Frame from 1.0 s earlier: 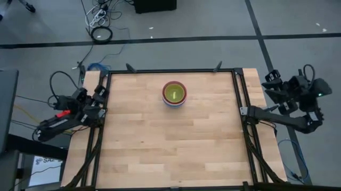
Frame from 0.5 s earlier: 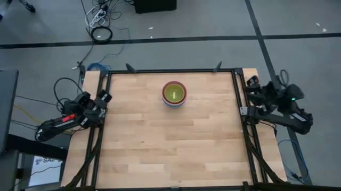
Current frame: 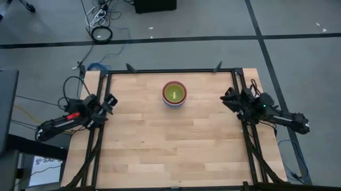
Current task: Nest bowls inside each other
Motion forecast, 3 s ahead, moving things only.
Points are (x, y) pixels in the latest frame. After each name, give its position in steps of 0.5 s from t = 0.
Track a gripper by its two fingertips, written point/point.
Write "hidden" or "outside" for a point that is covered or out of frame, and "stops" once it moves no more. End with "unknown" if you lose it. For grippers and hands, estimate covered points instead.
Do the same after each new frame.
robot's left gripper: (112, 114)/(108, 119) (129, 118)/(126, 122) (134, 109)/(133, 113) (133, 100)/(134, 104) stops
robot's right gripper: (224, 101)/(221, 98) (216, 117)/(214, 113) (215, 115)/(213, 111) stops

